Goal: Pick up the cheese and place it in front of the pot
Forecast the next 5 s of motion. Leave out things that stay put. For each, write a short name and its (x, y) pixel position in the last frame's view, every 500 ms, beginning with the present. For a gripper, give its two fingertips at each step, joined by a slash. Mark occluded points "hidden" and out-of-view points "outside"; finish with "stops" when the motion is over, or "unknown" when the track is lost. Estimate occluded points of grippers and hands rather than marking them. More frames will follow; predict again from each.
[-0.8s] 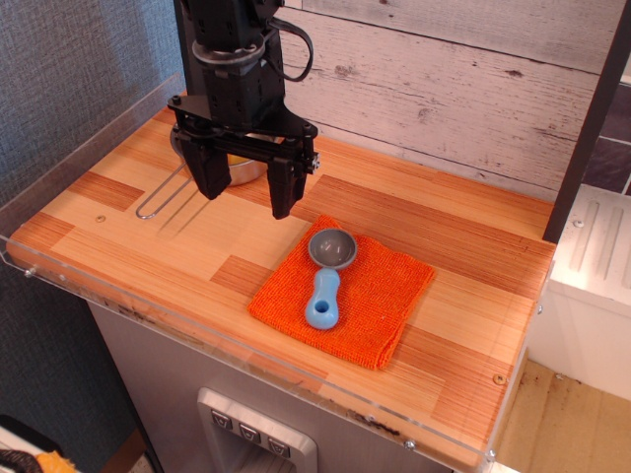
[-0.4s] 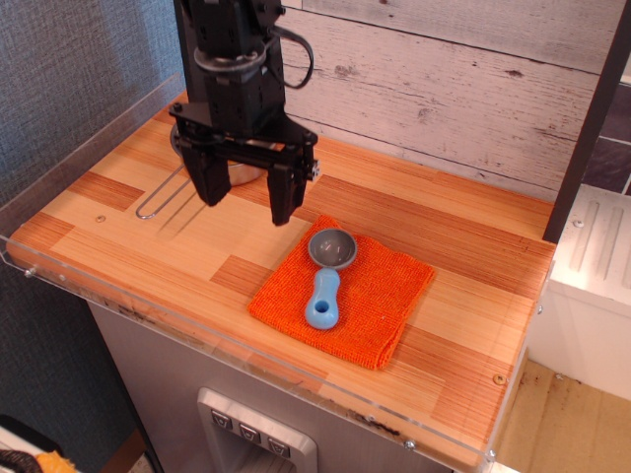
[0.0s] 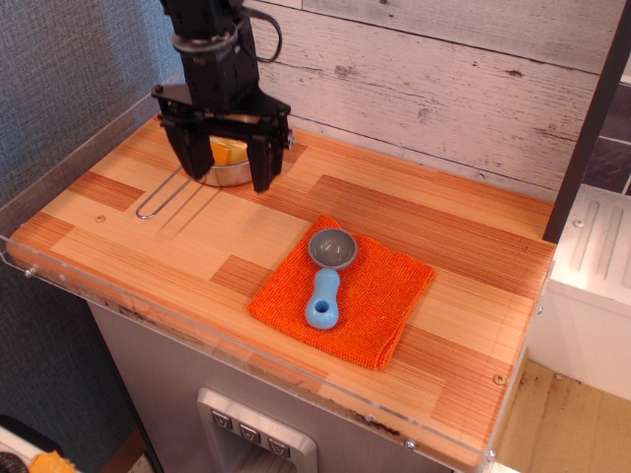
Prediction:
yellow cheese wedge: (222, 154) (222, 154) (222, 154) (222, 154) (208, 148) (183, 114) (141, 143) (97, 166) (79, 181) (89, 201) (92, 207)
steel pot with wire handle: (223, 146) (223, 146) (223, 146) (223, 146) (214, 147) stops
black robot gripper: (199, 176)/(261, 190) (196, 128)/(253, 143) (197, 130)/(250, 147) (190, 151)/(244, 163) (177, 150)/(229, 161) (155, 114)/(205, 125) (115, 143)/(166, 155) (72, 166)/(121, 178) (51, 169)/(99, 184) (49, 162)/(101, 176) (57, 149)/(112, 163)

